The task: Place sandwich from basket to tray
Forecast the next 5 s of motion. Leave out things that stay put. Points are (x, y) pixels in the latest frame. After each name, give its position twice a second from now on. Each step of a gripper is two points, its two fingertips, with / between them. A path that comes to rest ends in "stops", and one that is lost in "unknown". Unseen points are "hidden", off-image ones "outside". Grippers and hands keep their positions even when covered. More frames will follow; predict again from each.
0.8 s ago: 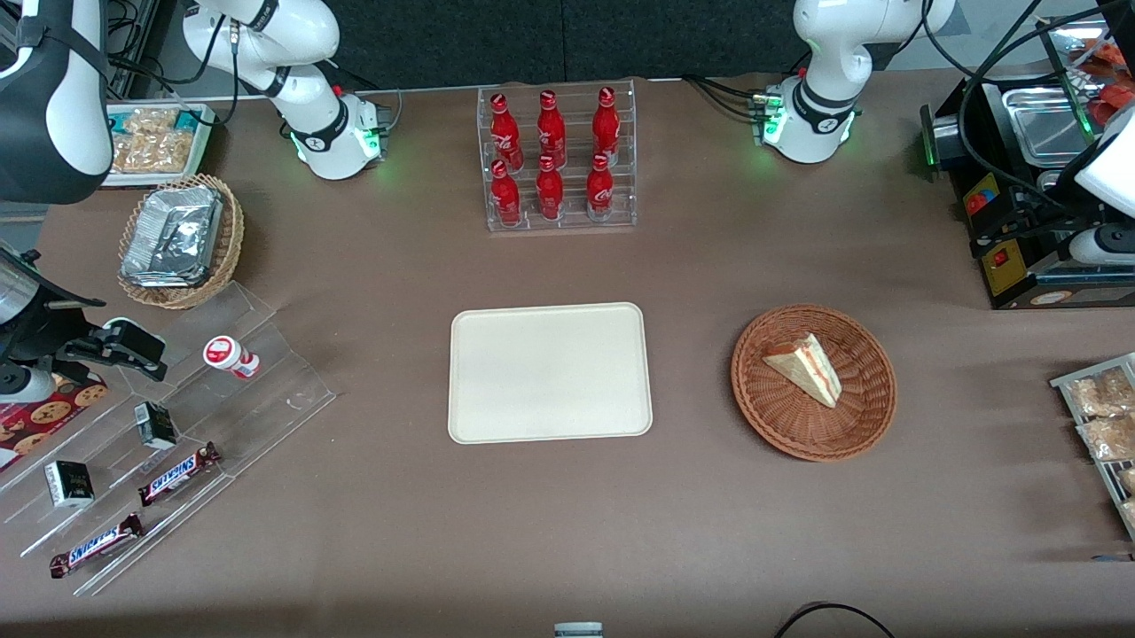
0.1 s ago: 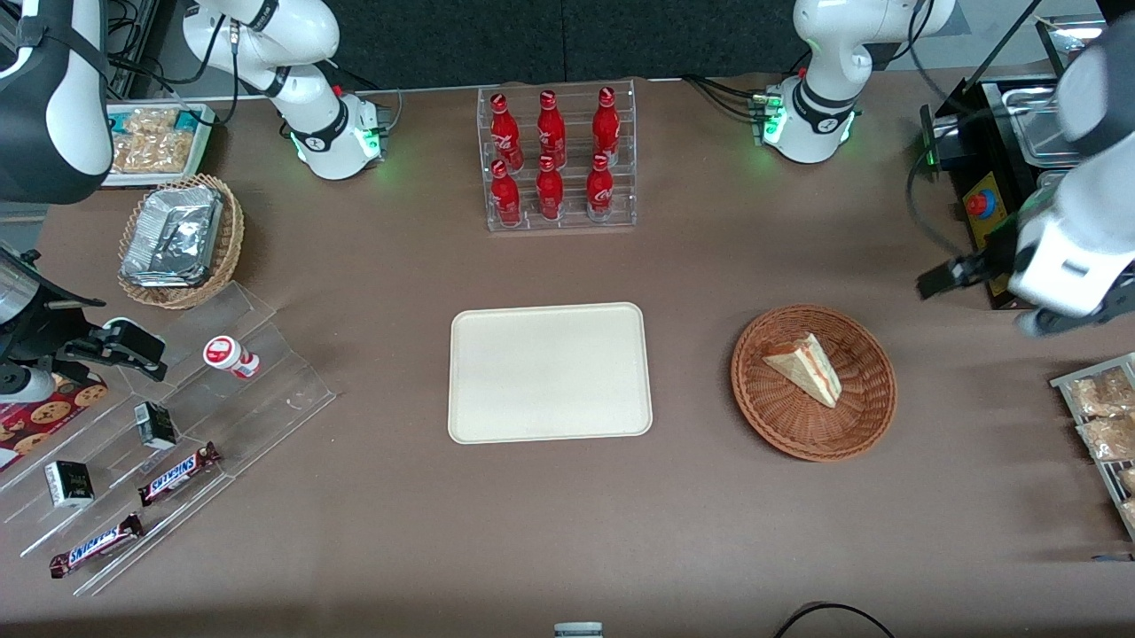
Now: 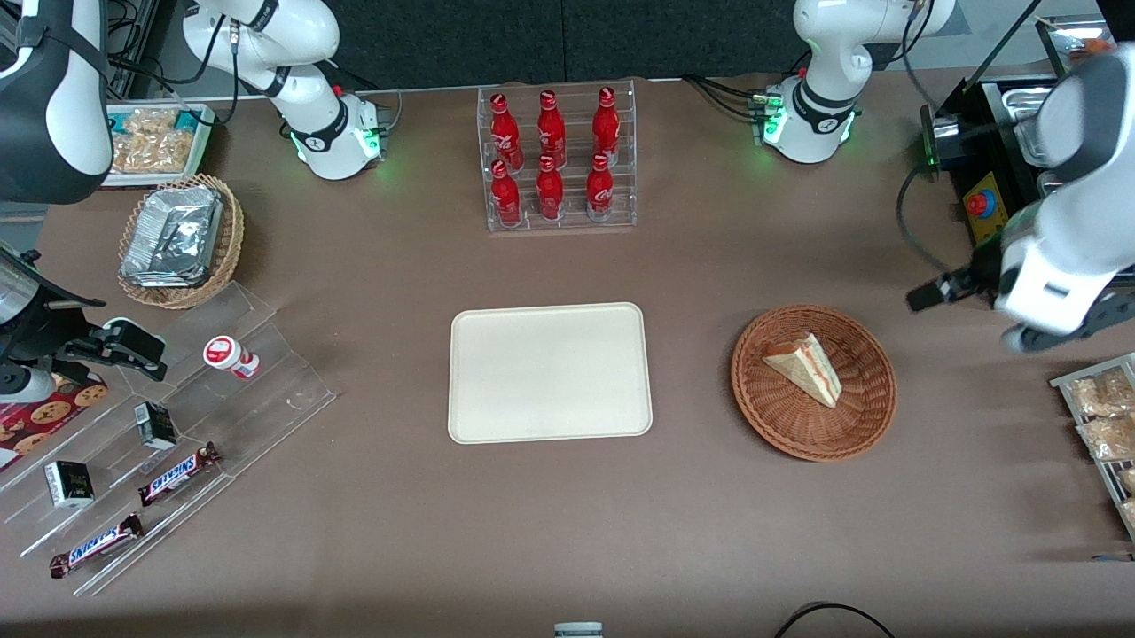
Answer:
triangular sandwich: (807, 369) (807, 369) (807, 369) (807, 369) (809, 374) (771, 374) (645, 384) (570, 384) (553, 384) (546, 388) (541, 392)
gripper: (914, 305)/(973, 282) (859, 361)/(894, 323) (814, 380)/(837, 340) (798, 379)/(818, 342) (804, 376)/(812, 362) (766, 370)/(776, 362) (629, 363)/(640, 360) (560, 366)/(570, 365) (552, 364)/(562, 364) (545, 381)/(585, 376) (666, 373)/(726, 364)

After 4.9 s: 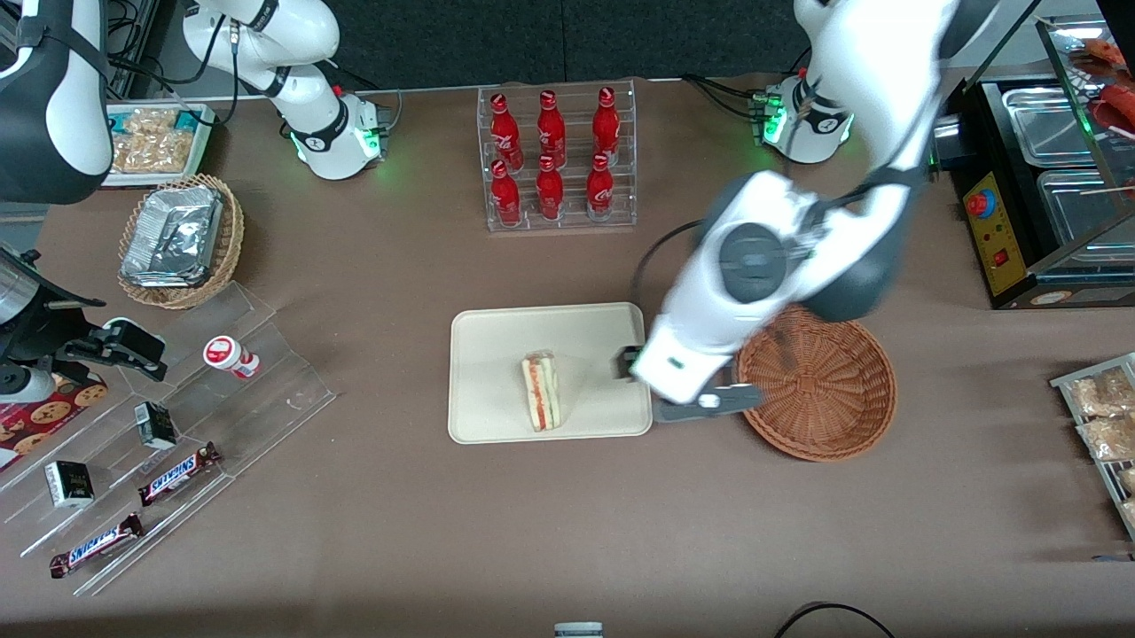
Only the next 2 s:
gripper: (632, 377)/(690, 368) (810, 349)/(871, 344) (932, 259)/(1001, 255) (948, 241)/(1021, 236) (945, 247)/(1017, 242)

